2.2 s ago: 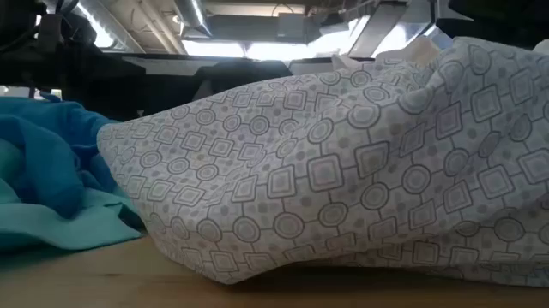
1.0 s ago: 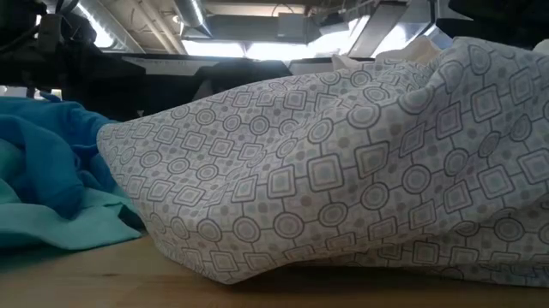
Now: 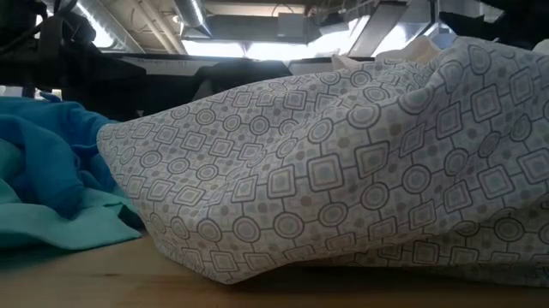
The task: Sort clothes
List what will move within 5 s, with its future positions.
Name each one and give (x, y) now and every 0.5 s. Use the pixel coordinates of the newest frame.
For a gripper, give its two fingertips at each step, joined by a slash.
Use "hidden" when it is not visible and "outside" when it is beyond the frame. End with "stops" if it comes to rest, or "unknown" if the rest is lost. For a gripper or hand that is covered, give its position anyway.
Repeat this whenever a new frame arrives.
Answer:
right gripper: (440, 15)/(459, 0) (461, 34)/(451, 0) (436, 31)/(408, 2) (430, 26)/(393, 11) (425, 36)/(388, 30) (437, 56)/(403, 41) (439, 62)/(406, 41) (434, 72)/(403, 53) (427, 88)/(397, 75) (419, 105)/(395, 98) (413, 113)/(401, 110)

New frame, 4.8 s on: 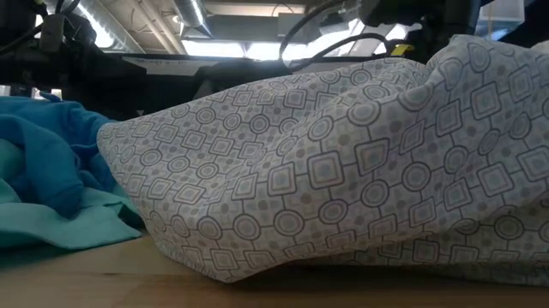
cream cloth: (446, 99) (446, 99) (439, 79) (437, 52) (425, 38) (410, 26) (400, 30) (396, 46) (397, 47) (398, 48) (403, 52)
left gripper: (146, 68)/(144, 74) (146, 68)/(144, 74) (147, 66)/(145, 72) (148, 60)/(149, 71) (148, 58)/(150, 70) stops
right gripper: (413, 116)/(400, 113) (412, 108)/(404, 106) (416, 68)/(409, 65) outside outside outside outside outside outside (449, 9)/(444, 3) (478, 23)/(474, 17)

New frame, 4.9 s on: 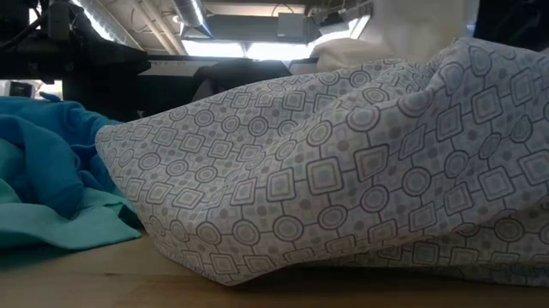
cream cloth: (401, 50) (411, 64) (414, 75) (408, 77) (402, 63) (392, 34) (386, 14) (371, 57) hidden hidden hidden
right gripper: (474, 17)/(470, 10) (496, 46)/(489, 42) (493, 80)/(484, 76) (467, 89)/(458, 85) (445, 49)/(438, 45) outside outside (369, 53)/(360, 51) (367, 84)/(348, 80) (388, 89)/(362, 86) (372, 95)/(347, 90)

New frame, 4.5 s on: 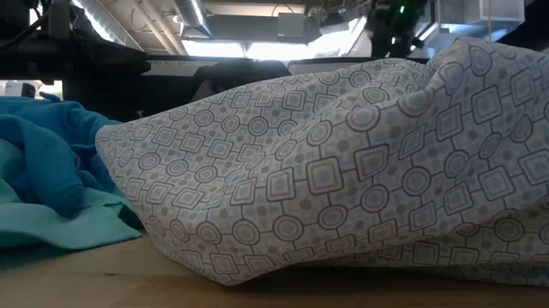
black garment: (176, 104) (176, 104) (176, 104) (176, 104) (182, 100) (188, 96) (192, 86) (195, 74) (203, 54) (254, 26) (253, 28)
left gripper: (147, 55)/(151, 68) (145, 59)/(147, 70) (143, 63)/(144, 72) stops
right gripper: (388, 89)/(362, 86) (372, 95)/(347, 90) (356, 100)/(332, 95) (340, 106)/(317, 99) (300, 90)/(285, 84) (261, 75)/(253, 69) (245, 50)/(240, 45) (244, 21)/(239, 15) outside outside (242, 0)/(235, 0)

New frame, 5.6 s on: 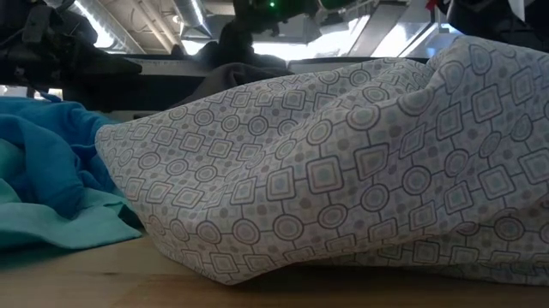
black garment: (233, 56) (233, 60) (234, 60) (234, 61) (235, 62) (233, 64) (225, 68) hidden hidden hidden hidden
right gripper: (233, 34)/(226, 31) (230, 58)/(213, 50) (245, 57)/(231, 50) (261, 56)/(249, 51) (276, 55)/(268, 51) (262, 48)/(253, 44) (237, 34)/(226, 31) outside outside outside (276, 110)/(250, 99)

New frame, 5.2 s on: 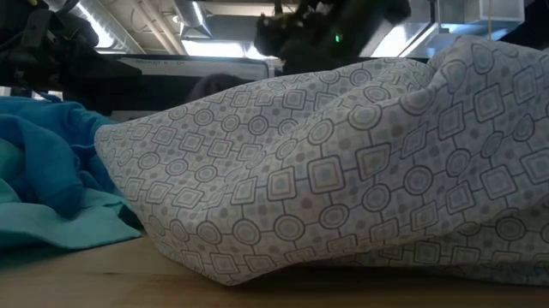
dark grey garment: (250, 110) (253, 112) (255, 91) (259, 45) (238, 21) (206, 7) hidden hidden hidden hidden hidden
right gripper: (276, 110)/(250, 99) (283, 117)/(275, 114) (284, 81)/(277, 78) (285, 27)/(278, 24) outside outside outside outside (244, 65)/(208, 56) outside outside

